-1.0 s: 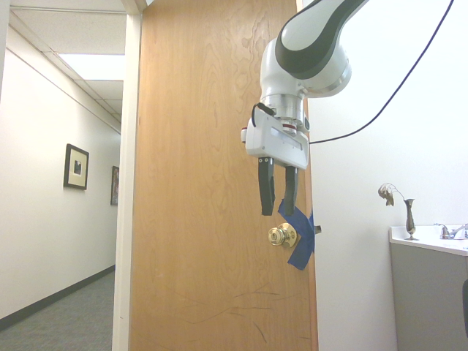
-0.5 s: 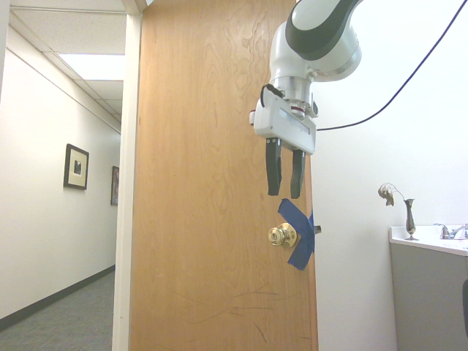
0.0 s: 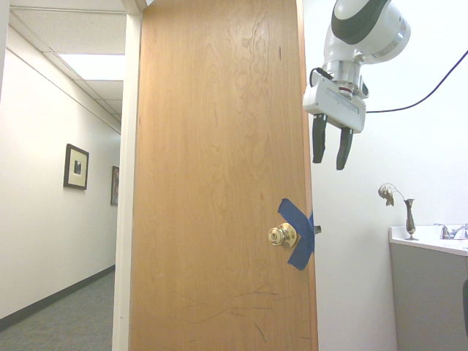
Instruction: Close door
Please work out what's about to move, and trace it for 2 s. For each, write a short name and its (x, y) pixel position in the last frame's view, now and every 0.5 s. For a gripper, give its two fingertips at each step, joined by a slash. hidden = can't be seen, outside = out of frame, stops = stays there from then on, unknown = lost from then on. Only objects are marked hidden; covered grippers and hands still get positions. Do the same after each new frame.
wooden door: (222, 179) (222, 179) (222, 179) (214, 179) (170, 179)
robot gripper: (317, 162)/(340, 170) (331, 170)/(355, 175) (330, 181)/(355, 185) (303, 203)/(329, 209) (207, 207)/(238, 220)

